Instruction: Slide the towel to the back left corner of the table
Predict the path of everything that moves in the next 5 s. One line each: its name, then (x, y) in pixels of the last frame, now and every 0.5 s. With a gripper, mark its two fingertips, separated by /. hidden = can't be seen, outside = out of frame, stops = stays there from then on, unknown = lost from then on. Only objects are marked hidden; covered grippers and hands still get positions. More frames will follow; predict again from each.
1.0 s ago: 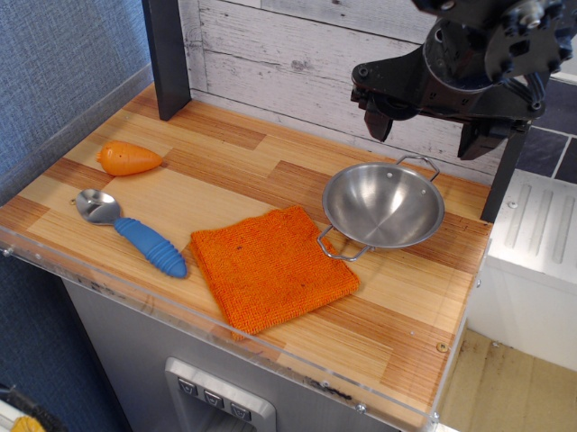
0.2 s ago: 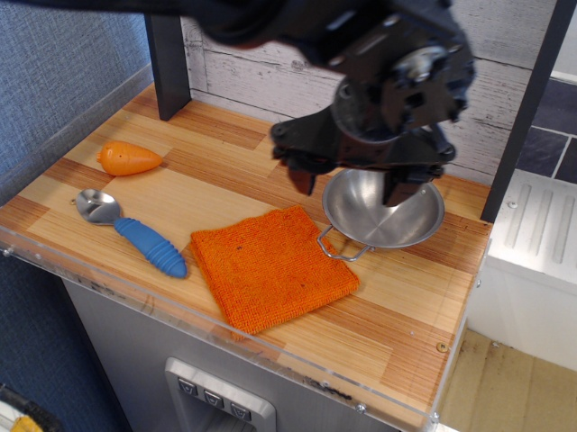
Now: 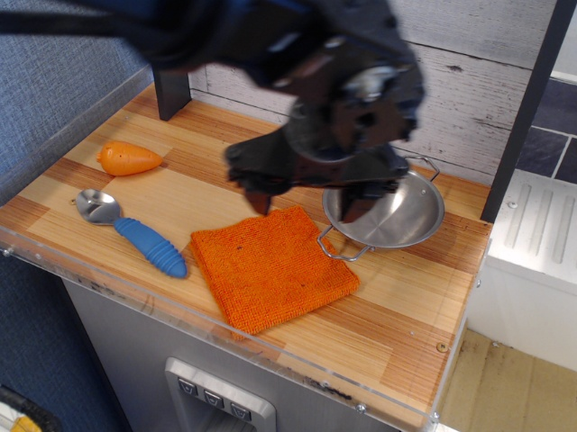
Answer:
orange towel: (270, 267) (270, 267) (270, 267) (285, 257) (288, 249) (266, 216) (244, 174) (229, 159) (218, 158) stops
black robot gripper: (262, 214)/(346, 221) (222, 273)/(303, 266) (229, 297)/(303, 291) (255, 287)/(323, 282) (258, 279)/(324, 274) (238, 242)/(301, 234) (219, 197)/(278, 189) (202, 179)/(260, 171) (188, 176)/(246, 169) (170, 136)/(232, 127) (168, 95)/(236, 85)

